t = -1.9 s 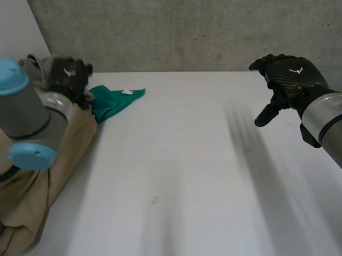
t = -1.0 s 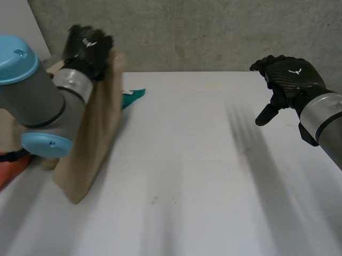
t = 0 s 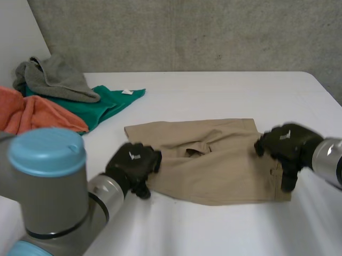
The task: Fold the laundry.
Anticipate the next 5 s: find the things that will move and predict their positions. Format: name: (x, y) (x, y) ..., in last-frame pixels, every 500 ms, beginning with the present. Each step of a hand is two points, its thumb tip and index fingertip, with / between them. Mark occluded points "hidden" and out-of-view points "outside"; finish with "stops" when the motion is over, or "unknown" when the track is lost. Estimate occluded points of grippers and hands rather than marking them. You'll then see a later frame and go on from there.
khaki shorts: (214, 161) (212, 150) (208, 136) (203, 134) (198, 142) (193, 149) (204, 102) (219, 42) (205, 99) (199, 169) (197, 185)
left robot hand: (146, 196)/(158, 166) (149, 176)/(162, 152) (146, 148)/(158, 126) (141, 138)/(152, 115) (138, 143)/(149, 121) (135, 148)/(146, 127) outside outside outside (127, 217)/(142, 199) (137, 191)/(153, 171)
right robot hand: (287, 189)/(259, 153) (277, 191)/(254, 155) (272, 169)/(257, 140) (269, 161)/(257, 138) (264, 175)/(253, 152) (260, 188)/(249, 165) outside outside outside (287, 215)/(264, 190) (288, 224)/(264, 198)

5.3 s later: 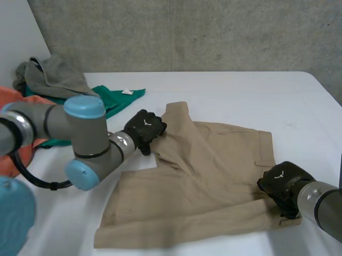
khaki shorts: (195, 184) (192, 178) (192, 178) (192, 178) (200, 164) (205, 151) (202, 148) (209, 148) (212, 148) (198, 150) (198, 151)
left robot hand: (147, 154)/(163, 131) (127, 146)/(136, 128) (124, 174)/(136, 150) (117, 242)/(139, 198) (133, 174)/(148, 144) (149, 123)/(159, 97) (151, 128)/(164, 85) (140, 140)/(154, 90) (134, 128)/(146, 75) (148, 119)/(159, 66) (184, 158)/(198, 115)
right robot hand: (283, 213)/(261, 187) (281, 206)/(259, 179) (278, 205)/(259, 178) (278, 202)/(259, 176) (278, 172)/(262, 149) (277, 146)/(265, 119) (272, 154)/(263, 119) (277, 162)/(267, 135) (261, 133)/(245, 100) (205, 139)/(187, 91) (227, 153)/(217, 114)

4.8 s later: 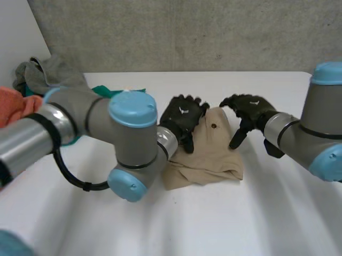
khaki shorts: (198, 150) (198, 153) (198, 151) (197, 148) (222, 130) (309, 105) (313, 110) stops
orange towel: (26, 130) (26, 130) (26, 130) (26, 130) (26, 130) (26, 130) (26, 130) (26, 130) (33, 121) (150, 159) (150, 159)
left robot hand: (190, 151)/(206, 106) (174, 167)/(184, 130) (167, 129)/(190, 79) (163, 154)/(197, 104) (164, 149)/(197, 98) (166, 138)/(200, 87) (162, 141)/(195, 89) (28, 110)/(38, 68) (63, 82)/(69, 56) (169, 141)/(191, 89) (87, 158)/(104, 119)
right robot hand: (232, 147)/(221, 105) (221, 162)/(213, 128) (241, 143)/(236, 100) (224, 168)/(217, 131) (244, 127)/(247, 109) (332, 104)/(338, 91) outside (326, 127)/(320, 81) (300, 147)/(290, 100) (288, 142)/(276, 97) (209, 182)/(184, 139)

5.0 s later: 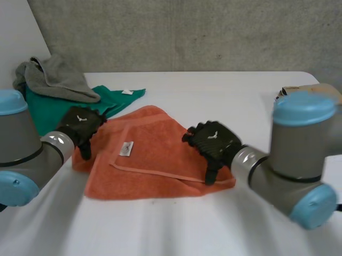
orange towel: (150, 159) (150, 159) (150, 159) (128, 142) (168, 131) (203, 128) (219, 152) (216, 156) (214, 154) (206, 133) (191, 104)
left robot hand: (87, 158)/(104, 119) (126, 170)/(143, 137) (126, 151)/(137, 132) (104, 67)/(116, 43) (94, 82)/(105, 59) (88, 99)/(99, 76) (99, 117)/(109, 98) (95, 119)/(102, 100) (89, 120)/(97, 101) (86, 97)/(93, 78) (86, 58)/(91, 38)
right robot hand: (209, 182)/(184, 139) (223, 188)/(203, 143) (239, 185)/(220, 142) (230, 147)/(206, 108) (255, 115)/(237, 86) (274, 101)/(261, 77) (272, 158)/(255, 118) (285, 191)/(268, 157) (295, 182)/(283, 159) (302, 125)/(295, 111) (297, 77)/(288, 61)

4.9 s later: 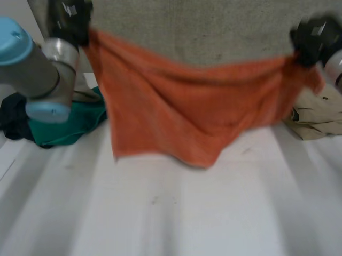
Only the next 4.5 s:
orange towel: (190, 99) (199, 125) (199, 131) (197, 131) (192, 131) (192, 163) (199, 156) (200, 151) (199, 150) (224, 158)
left robot hand: (84, 44)/(89, 24) (95, 117)/(102, 96) (91, 130)/(99, 110) (88, 129)/(95, 109) (82, 149)/(90, 129) (62, 180)/(80, 157) (92, 139)/(104, 106) (101, 141)/(115, 99) (100, 147)/(111, 100) (88, 143)/(98, 93)
right robot hand: (302, 62)/(294, 45) (275, 139)/(263, 123) (287, 178)/(275, 148) (286, 182)/(280, 155) (297, 151)/(292, 135) (318, 176)/(304, 159) (309, 153)/(291, 122) (302, 158)/(284, 117) (307, 171)/(305, 156) (330, 126)/(315, 101)

